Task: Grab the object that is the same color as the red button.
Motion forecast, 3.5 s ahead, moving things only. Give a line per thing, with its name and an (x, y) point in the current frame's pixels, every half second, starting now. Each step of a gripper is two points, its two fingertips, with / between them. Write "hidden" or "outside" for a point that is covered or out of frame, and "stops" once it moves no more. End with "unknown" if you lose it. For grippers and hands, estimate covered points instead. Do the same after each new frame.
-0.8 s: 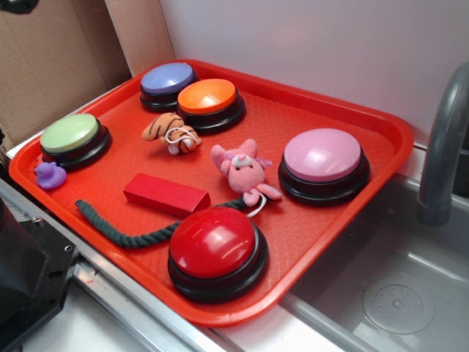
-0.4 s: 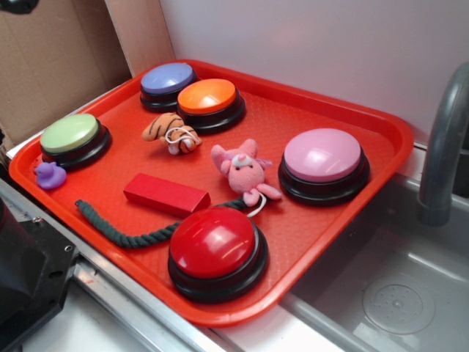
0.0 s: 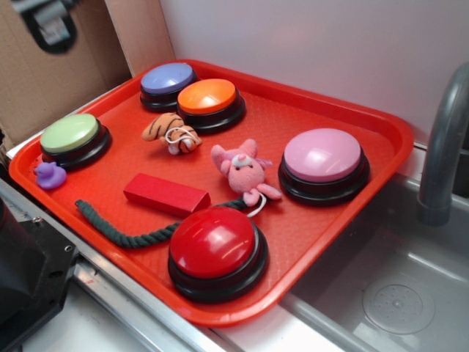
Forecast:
red rectangular block: (167, 196) (167, 196) (167, 196) (167, 196) (170, 195) (173, 186) (142, 134) (102, 68)
robot's right gripper: (49, 21)/(69, 46) (128, 70)/(119, 110) (173, 141)/(147, 178) (182, 168)/(153, 209) (188, 184)/(167, 213) (196, 182)/(177, 208) (154, 121)/(145, 144) (102, 52)/(117, 69)

